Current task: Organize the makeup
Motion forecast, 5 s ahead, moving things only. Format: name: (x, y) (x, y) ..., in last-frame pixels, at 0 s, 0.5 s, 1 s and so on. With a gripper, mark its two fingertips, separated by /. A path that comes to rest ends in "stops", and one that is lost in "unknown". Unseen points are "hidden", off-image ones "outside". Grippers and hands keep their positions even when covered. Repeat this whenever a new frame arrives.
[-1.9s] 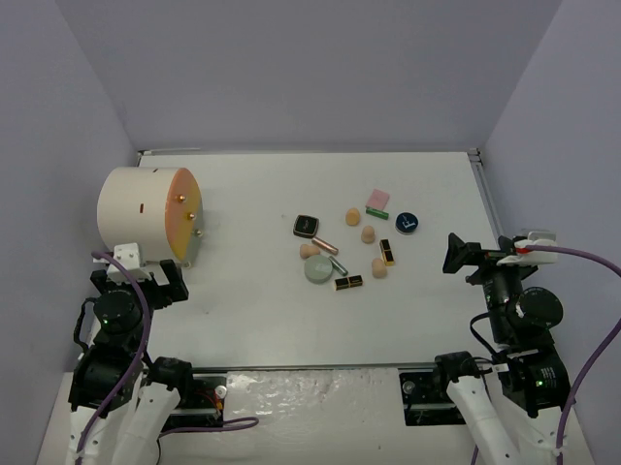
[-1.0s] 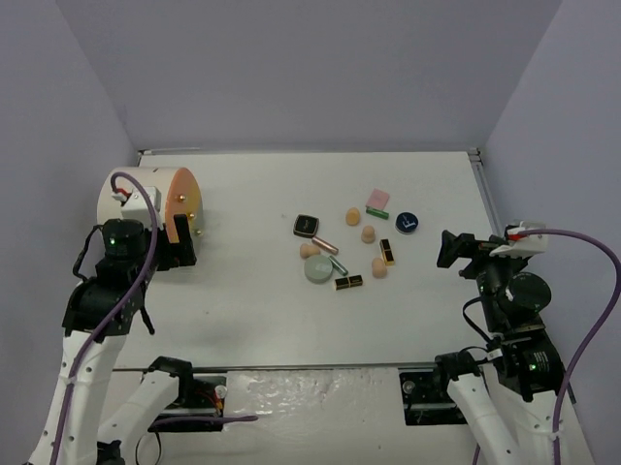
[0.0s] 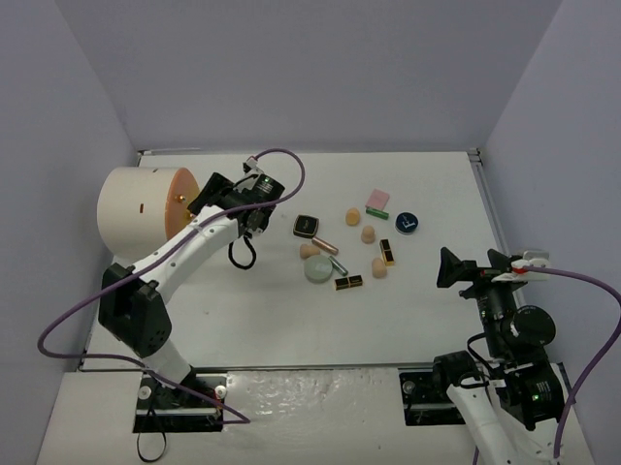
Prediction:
gray-green drawer with gold knob: (194, 234) (194, 234) (194, 234) hidden hidden hidden hidden (198, 231) (206, 231) (210, 231) (212, 231)
robot's left gripper: (192, 207)/(217, 221) (217, 218)/(232, 232) (209, 231)/(221, 243) (204, 229)/(214, 240) (202, 225)/(209, 235) (200, 228)/(206, 237) (200, 229)/(203, 233) (209, 228)/(212, 232) (226, 231)/(228, 235) (232, 231)/(234, 235) (233, 231)/(239, 240)

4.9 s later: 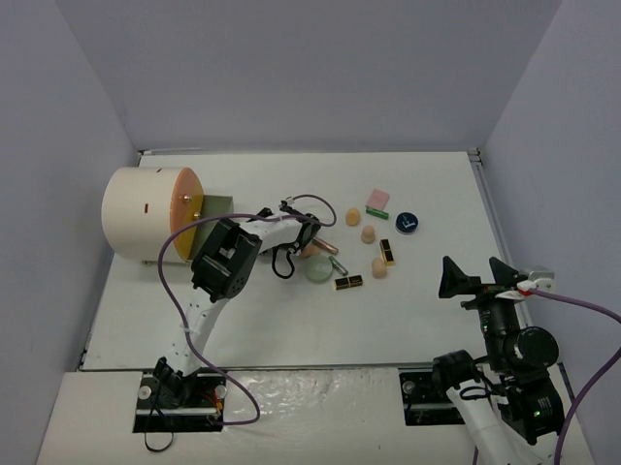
black and gold lipstick: (386, 252) (386, 252) (386, 252) (386, 252) (386, 252) (386, 252) (387, 248) (365, 232) (332, 223) (307, 232) (307, 232)
robot's left gripper: (233, 232)/(237, 239) (252, 220)/(263, 232) (236, 178)/(278, 188) (171, 233)/(219, 240) (183, 264)/(225, 272) (181, 264)/(223, 269) (184, 265)/(225, 268) (206, 252)/(246, 255) (250, 222)/(285, 222) (282, 224)/(309, 221) (294, 224)/(313, 222)
robot's right gripper: (446, 256)/(491, 256) (437, 251)/(481, 248) (406, 223)/(446, 223) (385, 234)/(418, 235) (384, 244)/(401, 244) (381, 248)/(394, 248) (383, 250)/(390, 250) (374, 216)/(382, 215) (317, 229)/(323, 223) (303, 233)/(308, 226) (301, 233)/(306, 226)

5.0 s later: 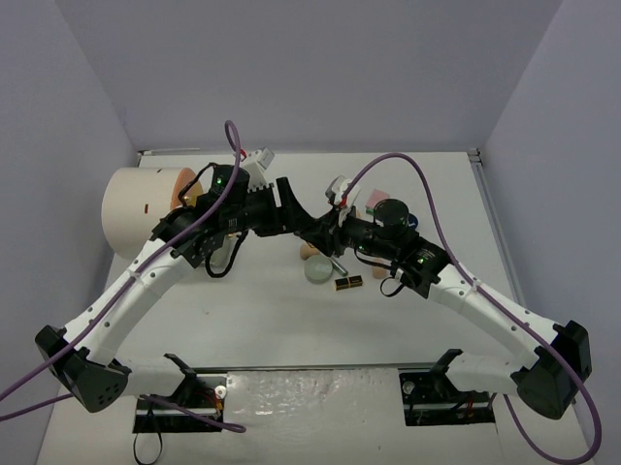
black and gold lipstick: (307, 232) (304, 230) (278, 229) hidden hidden (209, 244) (209, 244) (209, 244) hidden hidden hidden
robot's left gripper: (294, 224)/(313, 222) (303, 227)/(310, 225) (266, 220)/(275, 220) (216, 204)/(224, 207) (217, 205)/(224, 208) (209, 211)/(222, 218) (205, 193)/(232, 202) (205, 191)/(245, 198) (203, 253)/(242, 260) stops
robot's right gripper: (301, 233)/(306, 226) (301, 234)/(306, 227) (302, 246)/(327, 217) (321, 255)/(349, 231) (328, 258)/(358, 234) (332, 258)/(364, 238) (337, 262)/(370, 247) (337, 273)/(371, 264) (339, 283)/(373, 279) (332, 291)/(365, 285) (332, 286)/(364, 281)

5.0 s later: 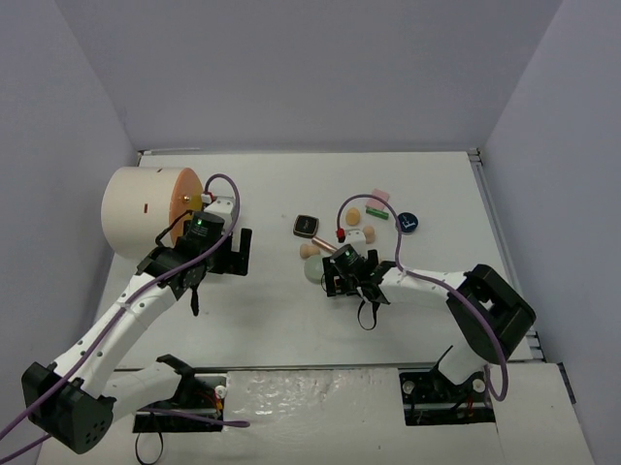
black and gold lipstick: (345, 283) (343, 287) (310, 275) (292, 260) (288, 257) (286, 255) (250, 238) (223, 226) (220, 233) stops
robot's left gripper: (206, 254)/(244, 260) (217, 253)/(254, 259) (255, 244)/(286, 247) (269, 251)/(296, 250) (280, 253)/(293, 252) (284, 255)/(290, 254) (243, 236)/(251, 237) (210, 220)/(218, 222) (203, 220)/(221, 224) (208, 210)/(238, 215) (201, 234)/(240, 240)
robot's right gripper: (333, 286)/(363, 281) (328, 288)/(353, 280) (292, 275)/(311, 252) (279, 267)/(296, 240) (276, 265)/(293, 239) (274, 268)/(292, 238) (292, 265)/(319, 234) (324, 263)/(356, 240) (331, 260)/(365, 241) (340, 259)/(371, 245) (340, 268)/(358, 260)

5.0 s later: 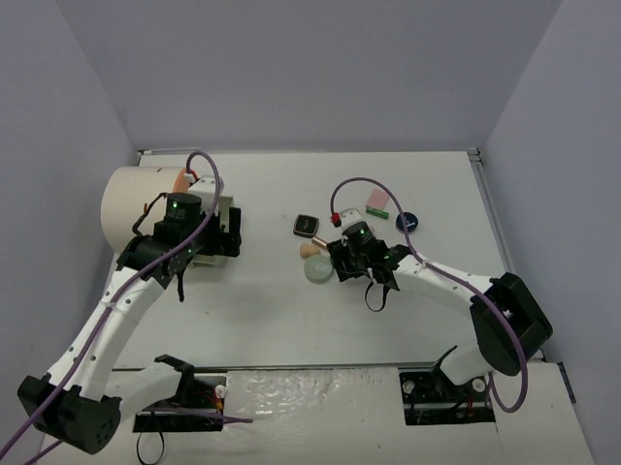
green lip balm tube: (338, 265) hidden (332, 261) (328, 254) (313, 250) (308, 247) (303, 243) (250, 219) (216, 223) (214, 235) (214, 237)
robot's left gripper: (201, 235)/(240, 240) (200, 249)/(238, 255) (201, 249)/(238, 255) (231, 247)/(264, 248) (272, 237)/(303, 237) (294, 237)/(313, 235) (301, 235)/(307, 234) (249, 210)/(257, 211) (213, 211)/(220, 213) (202, 218)/(222, 224) (213, 201)/(243, 205)
robot's right gripper: (340, 268)/(358, 260) (335, 271)/(351, 263) (338, 269)/(342, 267) (323, 261)/(328, 257) (304, 248)/(308, 243) (301, 248)/(305, 243) (298, 253)/(311, 238) (310, 259)/(340, 234) (323, 263)/(355, 240) (333, 258)/(366, 240) (356, 236)/(389, 228)

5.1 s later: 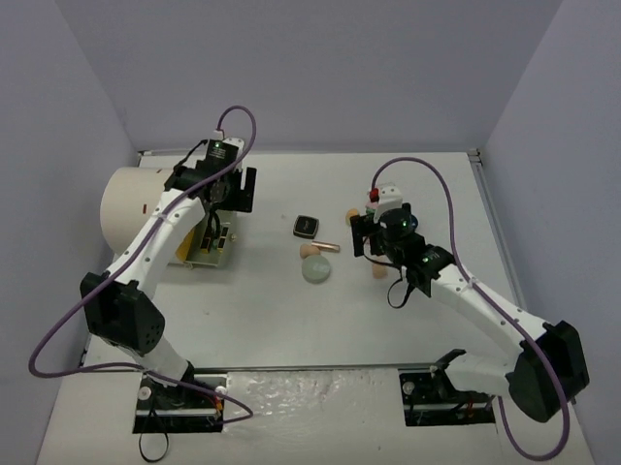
green lip balm tube: (377, 213) (377, 213) (377, 213) (373, 213) (370, 212) (363, 193) (328, 209) (301, 216) (294, 219) (284, 219) (252, 213)
robot's left gripper: (213, 201)/(243, 205) (209, 224)/(245, 230) (203, 222)/(241, 227) (200, 221)/(239, 226) (201, 223)/(239, 228) (203, 223)/(241, 228) (229, 221)/(262, 220) (261, 217)/(292, 218) (273, 211)/(296, 210) (288, 209)/(293, 209) (269, 211)/(276, 211)
robot's right gripper: (356, 236)/(389, 228) (376, 218)/(401, 213) (372, 221)/(391, 213) (367, 224)/(383, 215) (371, 221)/(376, 219) (369, 206)/(374, 203) (333, 217)/(338, 214) (302, 226)/(307, 222) (291, 229)/(295, 225) (290, 231)/(295, 227) (287, 245)/(314, 224)

